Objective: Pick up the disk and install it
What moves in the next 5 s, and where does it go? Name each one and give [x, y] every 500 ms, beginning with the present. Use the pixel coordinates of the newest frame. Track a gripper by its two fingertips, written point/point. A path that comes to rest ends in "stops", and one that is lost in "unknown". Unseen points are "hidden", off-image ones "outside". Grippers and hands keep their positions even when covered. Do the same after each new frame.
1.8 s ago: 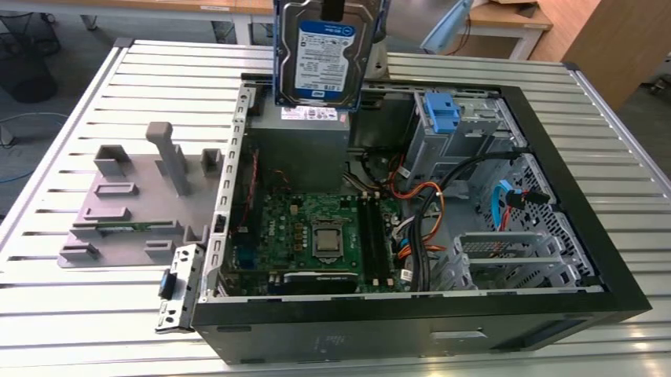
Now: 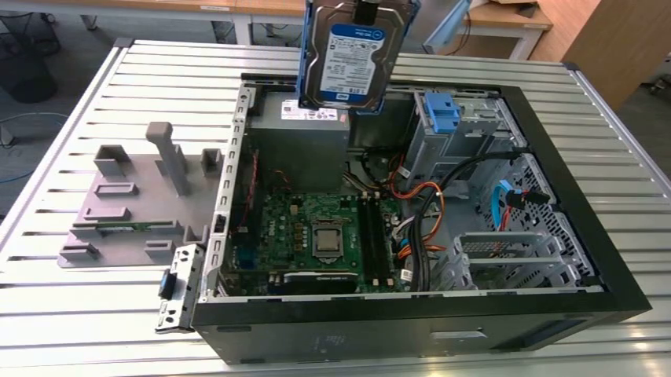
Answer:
hard disk in blue caddy: [351, 48] [356, 49] [361, 50] [366, 50] [371, 51] [376, 52] [380, 54] [381, 57] [382, 60] [384, 64] [385, 68]
gripper: [360, 9]/[363, 22] [368, 10]/[371, 23] [375, 11]/[378, 23] [381, 11]/[385, 24] [382, 11]/[385, 24] [388, 13]/[392, 26] [389, 14]/[393, 26] [390, 15]/[394, 28] [391, 18]/[395, 32] [392, 23]/[396, 36] [393, 27]/[398, 41]

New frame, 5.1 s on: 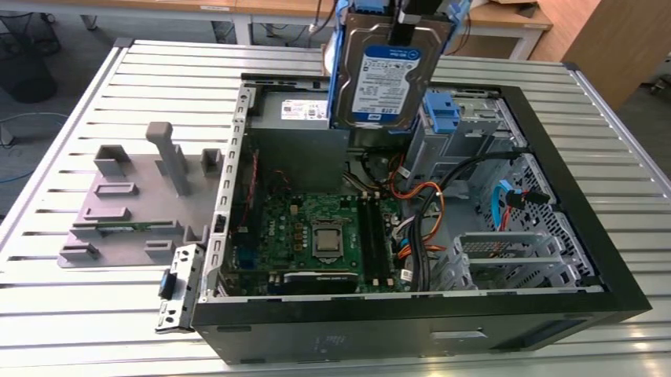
hard disk in blue caddy: [385, 69] [386, 74] [387, 80] [389, 86] [390, 91] [392, 97] [393, 103] [394, 110] [396, 116] [398, 123] [399, 130]
gripper: [394, 28]/[398, 42] [395, 33]/[400, 48] [397, 39]/[401, 54] [399, 44]/[403, 60] [400, 49]/[405, 65] [402, 55]/[407, 72] [403, 61]/[409, 78] [405, 67]/[411, 84] [407, 73]/[413, 91] [409, 79]/[415, 98] [411, 85]/[417, 105]

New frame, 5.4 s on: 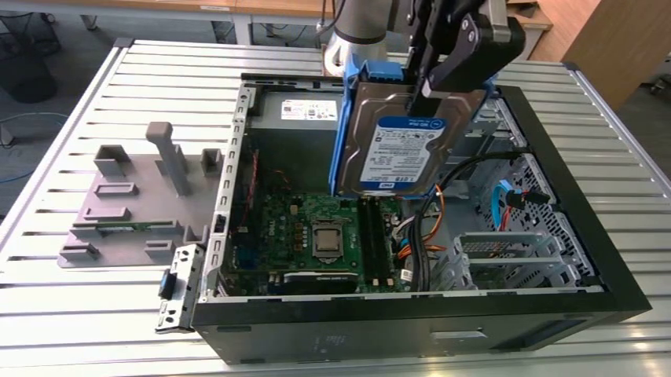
hard disk in blue caddy: [401, 135] [402, 142] [404, 149] [406, 152] [408, 153] [409, 155] [411, 156] [421, 157] [431, 157] [444, 158] [456, 158]
gripper: [413, 91]/[419, 112] [415, 98]/[421, 120] [417, 106]/[424, 128] [419, 111]/[425, 134] [419, 111]/[426, 135] [419, 112]/[426, 135] [423, 112]/[430, 135] [433, 112]/[441, 135] [444, 112]/[453, 135] [457, 112]/[466, 135] [473, 113]/[482, 136]

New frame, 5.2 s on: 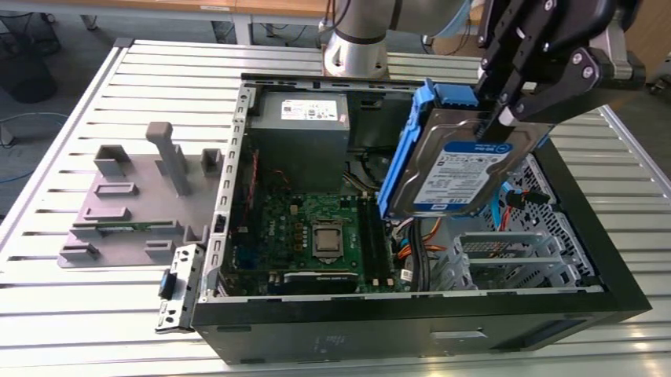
hard disk in blue caddy: [461, 158] [466, 162] [470, 168] [472, 176] [480, 181] [491, 184] [505, 185] [521, 186] [535, 186] [549, 186] [555, 187]
gripper: [478, 113]/[488, 136] [482, 116]/[493, 139] [486, 124]/[496, 148] [489, 132]/[501, 157] [495, 137]/[507, 162] [510, 139]/[522, 164] [527, 140]/[541, 165] [544, 141]/[558, 166] [559, 141]/[575, 167] [574, 142]/[590, 167] [583, 142]/[599, 167]

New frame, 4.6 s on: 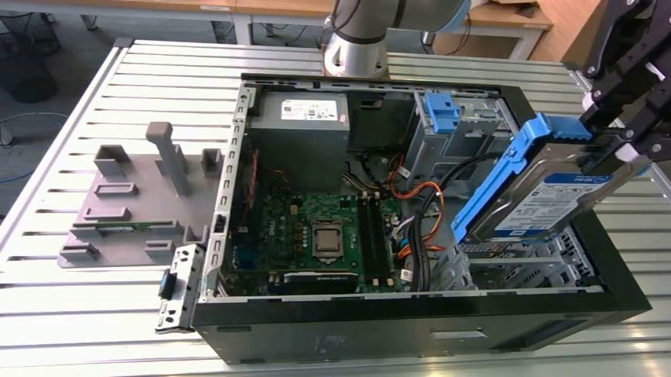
hard disk in blue caddy: [551, 186] [556, 187] [560, 187] [562, 189] [563, 191] [564, 194] [565, 196] [564, 197] stops
gripper: [577, 142]/[593, 167] [583, 142]/[599, 167] [587, 143]/[604, 168] [587, 145]/[603, 170] [587, 147]/[603, 172] [590, 150]/[606, 174] [587, 154]/[603, 179] [585, 157]/[601, 181] stops

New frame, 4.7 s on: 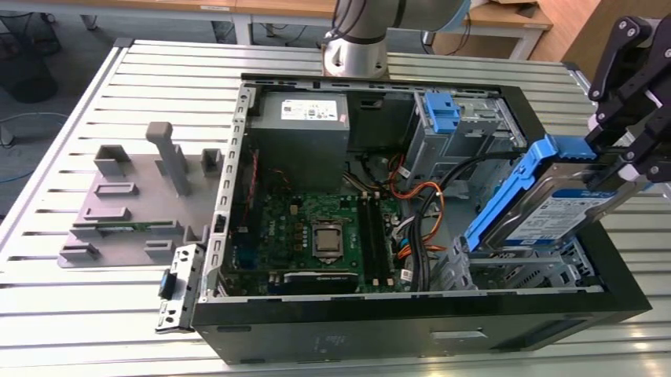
hard disk in blue caddy: [561, 199] [559, 201] [558, 202] [558, 202] [558, 202] [558, 203] [556, 204] [554, 206] [552, 209] stops
gripper: [584, 159]/[598, 184] [581, 162]/[596, 186] [580, 163]/[595, 187] [580, 162]/[594, 187] [580, 163]/[594, 187] [580, 163]/[595, 187] [579, 165]/[593, 189] [575, 169]/[589, 193] [572, 173]/[585, 197] stops

